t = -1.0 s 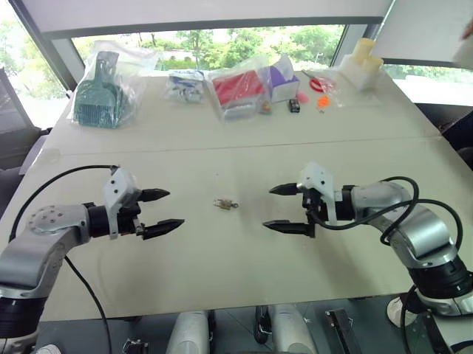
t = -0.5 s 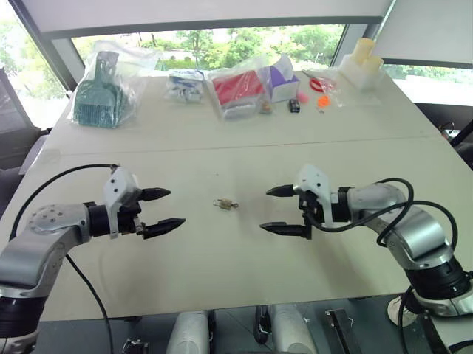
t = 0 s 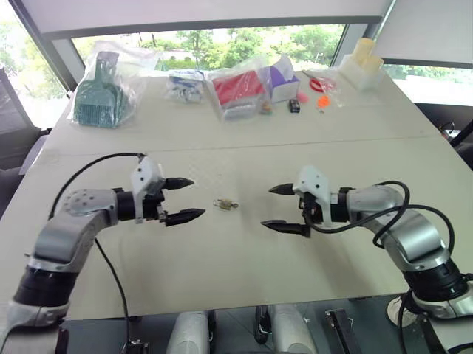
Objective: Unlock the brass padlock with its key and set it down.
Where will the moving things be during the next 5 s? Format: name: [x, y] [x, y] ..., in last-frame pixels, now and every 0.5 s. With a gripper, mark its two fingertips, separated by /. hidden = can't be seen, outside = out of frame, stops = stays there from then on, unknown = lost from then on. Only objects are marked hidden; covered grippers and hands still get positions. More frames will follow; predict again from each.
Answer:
brass padlock: [223, 204] [226, 203] [226, 203] [221, 205] [224, 198] [228, 176] [223, 173] [220, 180] [223, 183] [225, 181] [226, 180]
small metal key: [234, 206] [237, 205] [237, 205] [232, 207] [235, 199] [240, 175] [234, 173] [232, 180] [235, 183] [238, 180] [238, 180]
left gripper: [194, 182]/[205, 211] [238, 185]/[239, 213] [240, 188]/[236, 217] [231, 195]/[227, 216] [230, 195]/[229, 204] [234, 172]/[235, 182] [229, 170]/[229, 179] [226, 176]/[228, 186] [229, 179]/[230, 189] [231, 177]/[233, 188] [231, 176]/[233, 187]
right gripper: [268, 191]/[261, 223] [290, 199]/[276, 229] [301, 205]/[284, 234] [301, 202]/[283, 231] [285, 188]/[271, 219] [249, 159]/[245, 191] [232, 167]/[233, 177] [229, 178]/[230, 181] [228, 178]/[229, 188] [224, 169]/[228, 191] [222, 164]/[228, 191]

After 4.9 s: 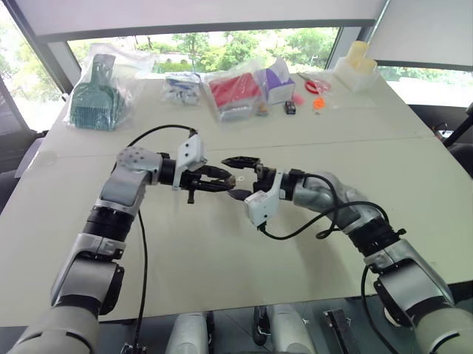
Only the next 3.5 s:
brass padlock: [226, 179] [223, 183] [218, 186] [214, 187] [216, 187] [217, 187] [218, 185] [222, 184]
small metal key: [239, 178] [236, 184] [231, 186] [228, 186] [229, 185] [230, 185] [231, 186] [234, 186]
left gripper: [232, 175]/[234, 186] [229, 178]/[230, 190] [227, 179]/[229, 194] [221, 179]/[222, 199] [216, 183]/[216, 195] [211, 188]/[211, 190] [199, 194]/[199, 196] [186, 201]/[186, 203]
right gripper: [221, 161]/[228, 192] [224, 176]/[228, 190] [221, 182]/[224, 189] [218, 181]/[221, 189] [219, 181]/[222, 188] [220, 181]/[222, 188] [221, 182]/[224, 189] [225, 182]/[228, 189]

